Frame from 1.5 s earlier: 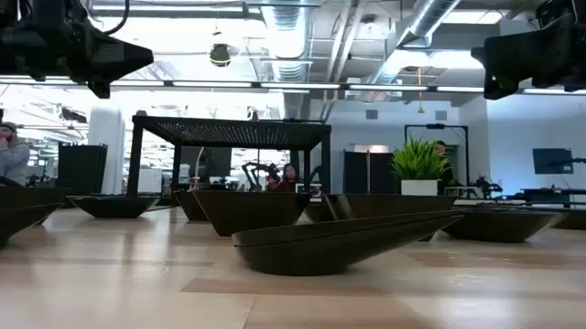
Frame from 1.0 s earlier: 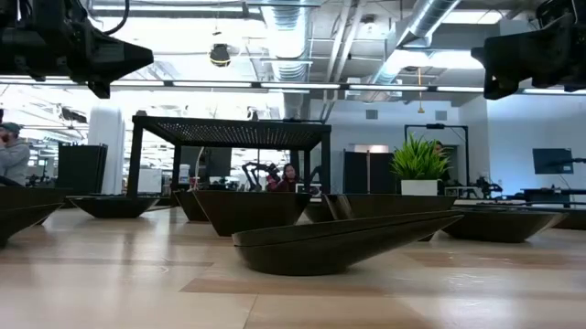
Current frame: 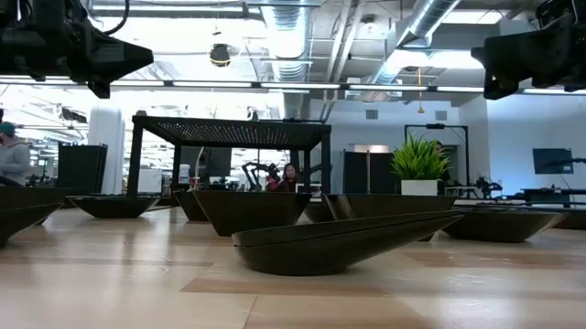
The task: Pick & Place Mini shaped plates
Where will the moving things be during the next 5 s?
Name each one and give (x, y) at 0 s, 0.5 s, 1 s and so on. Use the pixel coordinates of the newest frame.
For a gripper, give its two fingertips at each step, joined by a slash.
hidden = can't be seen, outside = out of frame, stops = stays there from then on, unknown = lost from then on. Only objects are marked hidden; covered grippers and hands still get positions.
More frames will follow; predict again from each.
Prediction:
robot's left gripper: (152, 59)/(151, 55) (152, 59)/(151, 55) (152, 59)/(151, 55) (152, 58)/(151, 55) (152, 59)/(151, 55) (152, 59)/(151, 55) (152, 54)/(151, 50) (160, 18)/(157, 11) (170, 103)/(168, 96) (133, 178)/(134, 177) (127, 192)/(127, 192)
robot's right gripper: (481, 49)/(469, 56) (481, 49)/(469, 56) (481, 49)/(469, 56) (481, 49)/(469, 56) (481, 49)/(469, 56) (481, 49)/(469, 56) (481, 49)/(469, 56) outside outside (420, 7)/(414, 24) (353, 42)/(355, 54)

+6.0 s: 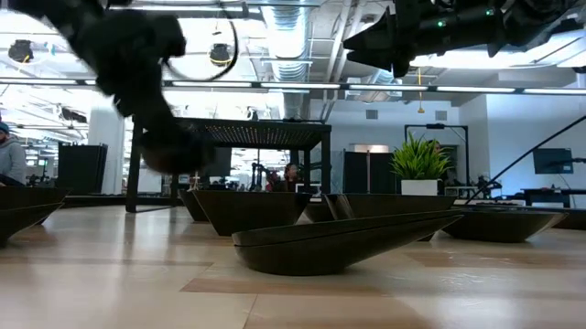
black oval mini plate: (176, 153) (212, 65) (178, 113) (181, 119) stops
black boat-shaped mini plate: hidden hidden hidden hidden hidden hidden hidden hidden hidden (323, 115) (254, 80)
robot's left gripper: (183, 132)/(183, 132) (216, 60)/(216, 60) (182, 114)/(182, 114) (188, 116)/(189, 117) (204, 71)/(204, 68) (217, 76)/(213, 70) (219, 78)/(216, 72) (219, 77)/(216, 72) (219, 76)/(217, 71) (221, 73)/(218, 68) (224, 94)/(212, 90)
robot's right gripper: (342, 46)/(346, 57) (342, 46)/(346, 57) (342, 47)/(345, 57) (342, 47)/(345, 56) (343, 49)/(345, 59) (360, 88)/(359, 99) (382, 175)/(378, 179) (391, 227)/(385, 221) (383, 211)/(382, 210) (326, 112)/(326, 112) (270, 73)/(270, 73)

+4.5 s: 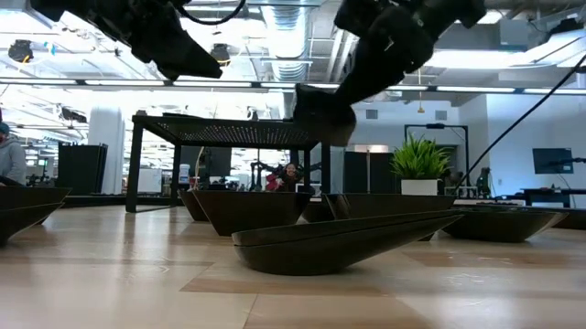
black boat-shaped mini plate: (323, 115) (254, 80) (250, 68) (236, 73) (222, 78) (210, 85) (199, 94) (187, 102) (182, 107) (178, 111) (175, 115)
robot's left gripper: (221, 73)/(218, 68) (224, 94)/(212, 90) (223, 79)/(211, 78) (218, 66)/(215, 66) (198, 73)/(197, 73) (212, 32)/(212, 32) (195, 70)/(196, 70) (182, 104)/(182, 104) (187, 101)/(189, 101) (181, 115)/(183, 116) (192, 101)/(194, 102)
robot's right gripper: (326, 112)/(326, 112) (270, 73)/(270, 73) (268, 62)/(268, 62) (266, 58)/(260, 63) (265, 42)/(252, 52) (339, 15)/(337, 14) (337, 67)/(341, 65) stops

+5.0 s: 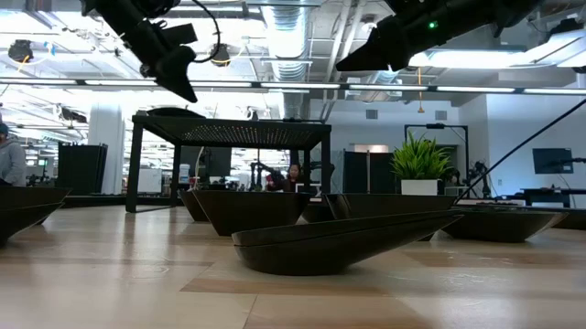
black boat-shaped mini plate: (175, 115) (176, 116) (176, 117) (176, 117) (179, 117) (180, 110) (177, 106) (171, 109) (179, 118) (190, 114) (189, 116)
robot's left gripper: (192, 101)/(194, 102) (171, 102)/(172, 103) (172, 117)/(172, 121) (171, 107)/(171, 111) (170, 113)/(169, 117) (178, 117)/(178, 118) (189, 98)/(189, 98) (181, 107)/(181, 107) (186, 123)/(187, 123) (198, 115)/(199, 115) (191, 117)/(194, 119)

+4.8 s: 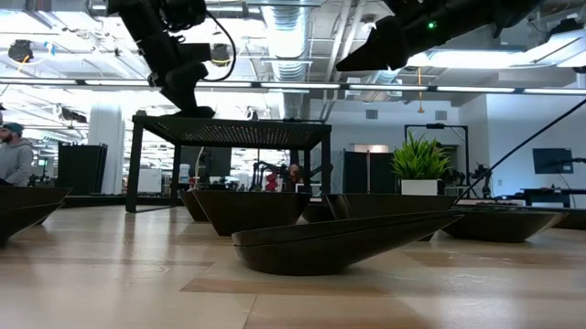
black boat-shaped mini plate: (190, 115) (188, 116) (185, 117) (186, 111) (184, 106) (179, 111) hidden hidden hidden hidden hidden
robot's left gripper: (195, 118)/(196, 119) (201, 111)/(205, 113) (197, 115)/(201, 116) (197, 112)/(197, 112) (197, 98)/(197, 98) (199, 111)/(200, 110) (205, 91)/(210, 91) (160, 89)/(163, 89) (209, 58)/(209, 57) (260, 71)/(255, 66) (348, 122)/(348, 119)
robot's right gripper: (336, 67)/(340, 65) (336, 67)/(340, 65) (336, 67)/(340, 65) (336, 67)/(340, 65) (336, 67)/(340, 65) (336, 67)/(339, 65) (336, 67)/(339, 65) (336, 67)/(340, 65) (333, 59)/(334, 61) (323, 78)/(324, 83) (366, 107)/(365, 110)

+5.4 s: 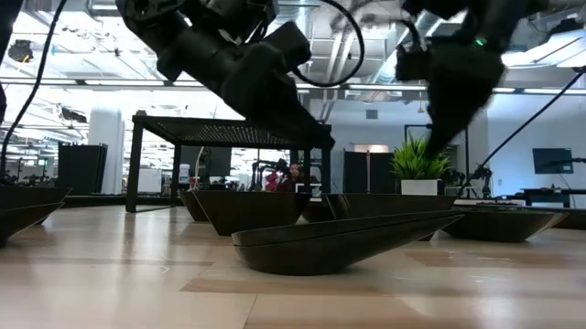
black square mini bowl: (252, 212) (252, 212) (252, 212) (252, 212) (252, 212) (252, 212) (252, 212) (252, 212) (246, 213) (242, 218) (242, 218)
small black curved dish: (334, 213) (334, 213) (340, 213) (348, 212) (344, 210) (337, 210) (334, 212) stops
robot's left gripper: (331, 145)/(331, 143) (318, 168)/(315, 169) (302, 179)/(296, 180) (315, 136)/(310, 135) (315, 122)/(310, 120) (318, 143)/(313, 143) (318, 177)/(315, 177) (274, 186)/(261, 177) (223, 143)/(201, 122) (269, 106)/(257, 93) (239, 207)/(231, 204)
robot's right gripper: (429, 161)/(428, 163) (377, 176)/(376, 177) (375, 207)/(371, 207) (376, 196)/(370, 196) (385, 211)/(378, 208) (372, 202)/(365, 199) (366, 192)/(358, 191) (384, 185)/(371, 185) (393, 185)/(377, 185) (374, 164)/(361, 166) (373, 163)/(360, 165)

